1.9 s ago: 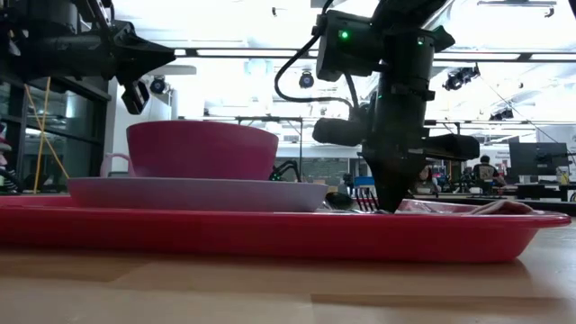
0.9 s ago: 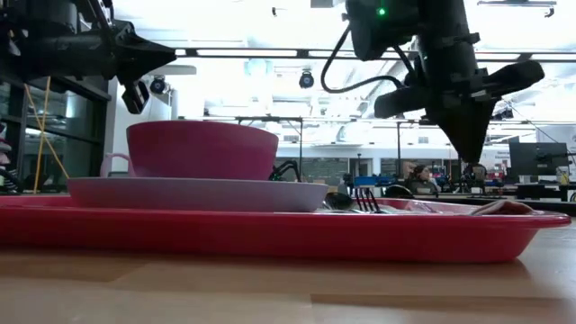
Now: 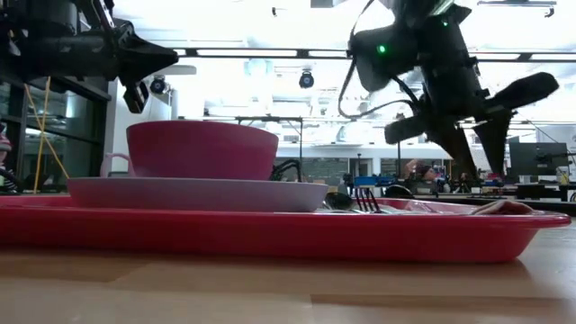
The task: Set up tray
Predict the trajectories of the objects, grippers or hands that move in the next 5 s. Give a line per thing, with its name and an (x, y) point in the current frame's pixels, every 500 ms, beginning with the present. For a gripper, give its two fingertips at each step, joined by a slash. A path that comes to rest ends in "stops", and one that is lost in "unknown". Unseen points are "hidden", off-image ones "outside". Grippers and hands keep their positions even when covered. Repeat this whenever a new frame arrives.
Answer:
knife with cream handle: hidden hidden hidden hidden hidden hidden hidden (456, 172) (420, 150) (417, 143) (428, 164)
robot's left gripper: (179, 60)/(177, 53) (180, 62)/(179, 55) (181, 63)/(180, 57) (181, 64)/(180, 57) (180, 65)/(179, 59) (180, 72)/(179, 65) (174, 65)/(171, 58) (165, 77)/(162, 70) (165, 77)/(162, 70) (165, 77)/(162, 71) (160, 73)/(156, 66)
robot's right gripper: (478, 180)/(495, 175) (469, 209)/(489, 205) (467, 227)/(486, 225) (472, 228)/(489, 225) (480, 227)/(482, 226) (486, 217)/(487, 217) (484, 209)/(486, 209) (446, 184)/(448, 184) (415, 167)/(417, 167) (405, 144)/(407, 144) (407, 171)/(410, 172)

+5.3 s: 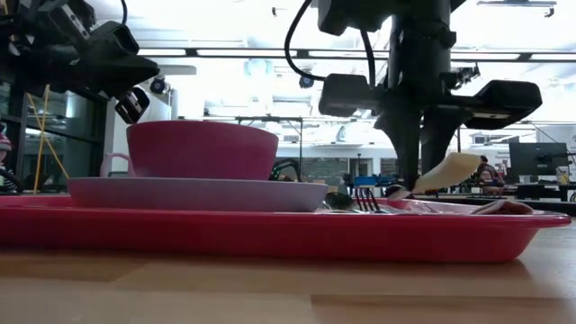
knife with cream handle: (434, 177) (441, 195) (447, 210) stops
robot's left gripper: (160, 73)/(156, 66) (160, 73)/(156, 66) (160, 73)/(156, 66) (160, 73)/(156, 66) (160, 73)/(156, 66) (146, 34)/(140, 25) outside outside outside outside (118, 5)/outside
robot's right gripper: (413, 190)/(416, 191) (420, 203)/(423, 204) (423, 219)/(427, 219) (412, 219)/(427, 220) (409, 200)/(433, 202) (399, 114)/(416, 119) (414, 56)/(424, 61) (438, 18)/(445, 24) (453, 14)/(458, 22) (460, 68)/(464, 78) (456, 75)/(455, 89)

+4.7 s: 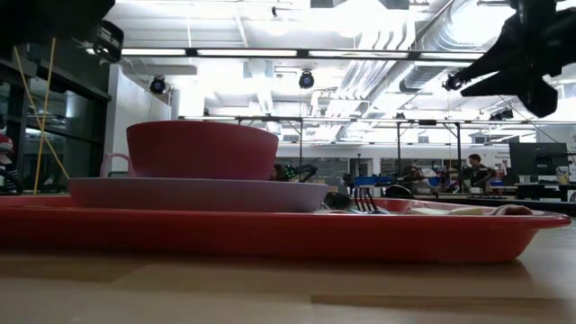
robot's left gripper: (115, 2)/outside (120, 20)/(111, 14) (130, 38)/(122, 32) (154, 93)/(151, 89) (138, 84)/(133, 79) (134, 71)/(128, 66) (131, 59)/(124, 54) (128, 69)/(121, 64) stops
robot's right gripper: (458, 78)/(462, 89) (455, 85)/(453, 98) (439, 78)/(438, 90) (439, 80)/(437, 91) (438, 88)/(437, 99) (437, 81)/(437, 92) (438, 73)/(436, 83) stops

